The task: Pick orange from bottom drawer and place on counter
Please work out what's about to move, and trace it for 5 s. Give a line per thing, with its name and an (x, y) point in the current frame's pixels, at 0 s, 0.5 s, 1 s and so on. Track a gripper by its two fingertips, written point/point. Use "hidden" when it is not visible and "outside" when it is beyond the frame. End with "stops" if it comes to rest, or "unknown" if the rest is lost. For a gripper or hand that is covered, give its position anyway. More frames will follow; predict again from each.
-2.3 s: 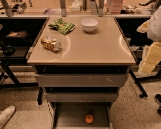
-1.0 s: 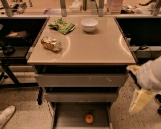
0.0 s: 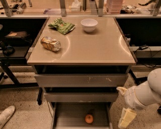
robot gripper: (117, 88)/(120, 127) (110, 96)/(114, 128) (103, 101)/(107, 128) (101, 102)/(105, 128) (99, 104)/(103, 128) (95, 107)/(99, 128) (92, 109)/(96, 128) (92, 109)/(96, 128) (91, 109)/(94, 128) (91, 108)/(91, 128) (91, 109)/(90, 128)

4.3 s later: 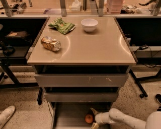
orange: (89, 119) (89, 119) (89, 119) (89, 119) (89, 119) (90, 120) (94, 118) (99, 115) (105, 110) (105, 110) (107, 106)
robot gripper: (91, 108)/(91, 128) (91, 109)/(91, 128) (90, 110)/(90, 128) (89, 112)/(88, 126) (88, 114)/(87, 124) (89, 114)/(88, 125) (93, 112)/(92, 123) (98, 109)/(97, 121) (103, 103)/(103, 116) (103, 103)/(103, 116) (105, 99)/(105, 113)

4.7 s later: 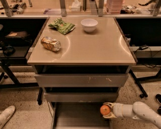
orange: (105, 110) (108, 104) (111, 99) (112, 93) (111, 87) (110, 78) (108, 64) (109, 56) (108, 52) (106, 44) (104, 37)
robot gripper: (103, 104)/(103, 117) (106, 97)/(106, 112) (108, 91)/(109, 107) (109, 85)/(111, 102) (108, 79)/(110, 96) (105, 71)/(109, 88) (103, 55)/(108, 74) (104, 46)/(108, 66) (103, 43)/(108, 63) (103, 36)/(105, 54) (102, 28)/(102, 45)

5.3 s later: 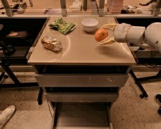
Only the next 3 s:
orange: (102, 35) (97, 35) (96, 36) (97, 39) (97, 39) (97, 38) (97, 37)
robot gripper: (101, 27)/(99, 44) (97, 27)/(94, 42) (96, 29)/(92, 43) (96, 32)/(93, 45) (98, 32)/(93, 46) (100, 29)/(94, 47) (102, 26)/(94, 47)

